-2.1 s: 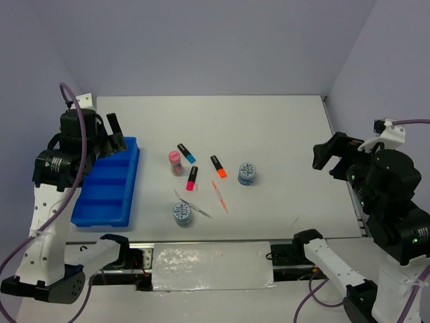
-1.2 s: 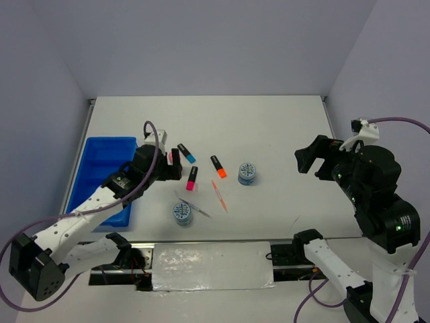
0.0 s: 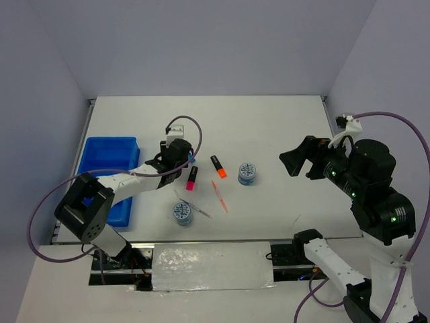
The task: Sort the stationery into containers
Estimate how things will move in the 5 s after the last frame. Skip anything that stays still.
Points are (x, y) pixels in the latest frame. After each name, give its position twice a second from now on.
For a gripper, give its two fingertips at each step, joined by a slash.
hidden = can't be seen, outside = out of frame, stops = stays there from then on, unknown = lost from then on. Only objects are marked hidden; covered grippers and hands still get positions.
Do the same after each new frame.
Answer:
pink-capped tube of pencils: hidden (114, 112) (119, 145) (114, 151) (110, 152) hidden (110, 152) stops
blue jar with patterned lid: (182, 214) (182, 214) (182, 214) (182, 214) (182, 214) (182, 214) (182, 214) (182, 214) (182, 213) (162, 197) (102, 162)
robot's left gripper: (170, 156)/(182, 155) (109, 111)/(117, 103) (112, 147)/(115, 137) (106, 155)/(112, 136) (96, 129)/(110, 111) (150, 134)/(173, 129) (181, 198)/(204, 202) (174, 208)/(198, 210) (172, 210)/(190, 211) (158, 184)/(177, 180) (89, 164)/(104, 153)
robot's right gripper: (281, 153)/(305, 153) (278, 151)/(302, 151) (273, 148)/(295, 147) (270, 147)/(293, 146) (257, 148)/(279, 149) (245, 169)/(269, 166) (254, 163)/(279, 164) (255, 167)/(280, 166) (252, 170)/(276, 168) (252, 168)/(277, 165) (245, 168)/(268, 165)

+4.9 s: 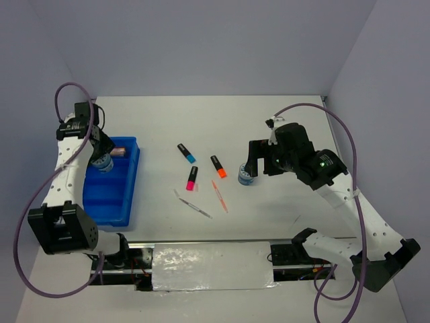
blue jar with patterned lid: (102, 161) (100, 165) (96, 165) hidden hidden (98, 170) (98, 170) (98, 170) hidden (98, 170) (98, 170)
blue jar with patterned lid: (247, 174) (247, 174) (247, 174) (247, 174) (247, 174) (247, 174) (247, 174) (229, 160) (155, 128) (114, 145) (114, 162)
robot's left gripper: (91, 164)/(107, 152) (89, 167)/(103, 156) (86, 167)/(100, 156) (84, 170)/(101, 156) (157, 123)/(180, 119) (242, 157)/(260, 167) (239, 161)/(256, 172) (239, 166)/(252, 173) (112, 117)/(129, 109) (104, 152)/(120, 144) (104, 162)/(119, 154)
robot's right gripper: (246, 169)/(269, 165) (242, 170)/(265, 165) (238, 164)/(259, 156) (236, 164)/(257, 156) (269, 149)/(295, 154) (310, 152)/(337, 164) (309, 157)/(337, 166) (302, 154)/(330, 163) (285, 145)/(312, 150) (271, 146)/(297, 148) (268, 145)/(293, 147)

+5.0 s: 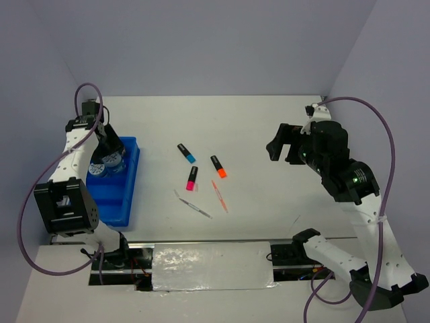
thin orange pen: (220, 196) (220, 196) (220, 196) (220, 196) (220, 196) (224, 195) (234, 176) (241, 179) (241, 180) (227, 185) (205, 187)
clear pen cap: (177, 193) (177, 193) (177, 193) (177, 193) (177, 193) (177, 193) (177, 193) (177, 193) hidden hidden (194, 151)
robot's left gripper: (104, 161)/(119, 153) (104, 163)/(120, 154) (98, 162)/(119, 151) (123, 160)/(146, 152) (121, 165)/(144, 158) (134, 173)/(156, 164) (165, 186)/(181, 178) (172, 193)/(182, 188) (177, 195)/(178, 194) (183, 166)/(184, 165) (195, 155)/(196, 154)
robot's right gripper: (269, 146)/(294, 147) (265, 144)/(290, 145) (236, 160)/(258, 156) (215, 197)/(228, 191) (216, 195)/(221, 193) (222, 192)/(223, 191) (234, 175)/(235, 174) (241, 178)/(243, 177) (242, 178)/(243, 177) (224, 186)/(226, 185) (202, 185)/(203, 185)

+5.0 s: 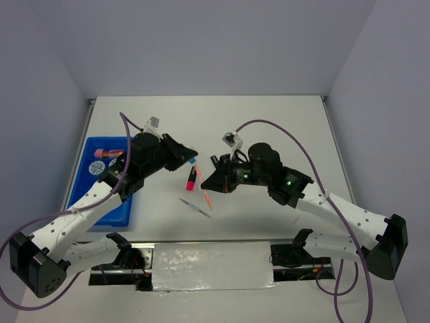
thin orange pen: (203, 187) (204, 186) (206, 184) (208, 183) (208, 182) (208, 180) (209, 180) (210, 175) (209, 165) (208, 155) (209, 155)
clear pen cap: (194, 151) (196, 148) (196, 148) (196, 149) (198, 151) (199, 151) (200, 153) (203, 152) (205, 144) (208, 135) (208, 134)
robot's left gripper: (196, 153)/(196, 153) (197, 151)/(198, 150) (197, 150)/(197, 149) (198, 152)/(199, 151) (200, 153)/(200, 152) (200, 153)/(201, 153) (202, 155)/(202, 154) (205, 155)/(205, 155) (207, 148)/(208, 148) (208, 150)/(212, 150) (208, 150)/(213, 151)
robot's right gripper: (202, 185)/(203, 184) (202, 184)/(203, 184) (205, 183)/(206, 183) (206, 180)/(207, 180) (206, 179)/(208, 179) (207, 178)/(208, 178) (208, 177)/(209, 177) (209, 172)/(210, 171) (208, 163)/(209, 163) (208, 154)/(209, 153) (209, 154)/(210, 153)

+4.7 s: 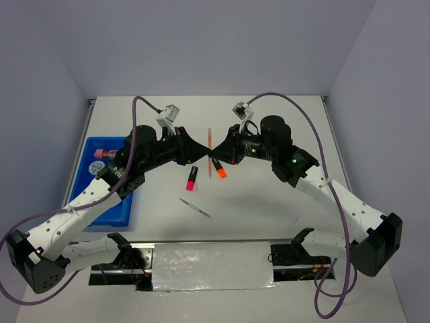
thin orange pen: (210, 153) (208, 156) (207, 158) (207, 160) (208, 160) (209, 160) (210, 161) (210, 160) (206, 149) (201, 139) (205, 146)
clear pen cap: (210, 133) (207, 135) (205, 137) (205, 138) (206, 138) (206, 138) (206, 139) (207, 138) (202, 127) (196, 117) (201, 124)
robot's left gripper: (209, 150)/(211, 150) (209, 150)/(215, 151) (208, 147)/(212, 148) (210, 148)/(210, 148) (213, 148)/(213, 148) (201, 131)/(214, 140) (204, 126)/(210, 129) (210, 136)/(212, 137) (211, 131)/(211, 131) (199, 108)/(199, 108) (202, 131)/(212, 134)
robot's right gripper: (209, 153)/(210, 152) (208, 155)/(209, 154) (207, 158)/(208, 157) (204, 164)/(208, 156) (201, 164)/(202, 161) (202, 164)/(202, 163) (202, 165)/(202, 164) (202, 166)/(203, 165) (202, 157)/(202, 156) (192, 136)/(192, 135) (200, 152)/(201, 150)

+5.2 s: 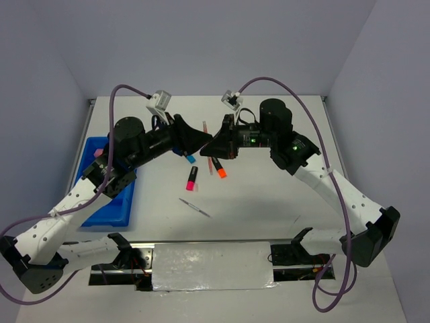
thin orange pen: (208, 149) (188, 156) (116, 174) (105, 183) (104, 193) stops
clear pen cap: (205, 127) (200, 131) hidden hidden hidden (91, 197) stops
robot's left gripper: (205, 134)/(213, 136) (200, 134)/(200, 134) (97, 174)/(97, 174) (87, 181)/(87, 179) (86, 195)/(91, 176) (86, 172)/(99, 152) (103, 169)/(123, 154) (109, 178)/(130, 165) (112, 178)/(134, 166) (114, 177)/(136, 166) (115, 176)/(138, 166)
robot's right gripper: (200, 152)/(201, 150) (195, 162)/(201, 149) (221, 158)/(237, 152) (220, 165)/(234, 160) (213, 171)/(226, 164) (206, 181)/(223, 175) (198, 183)/(209, 181) (199, 185)/(207, 184) (197, 187)/(205, 186) (194, 187)/(201, 186) (197, 187)/(200, 187)

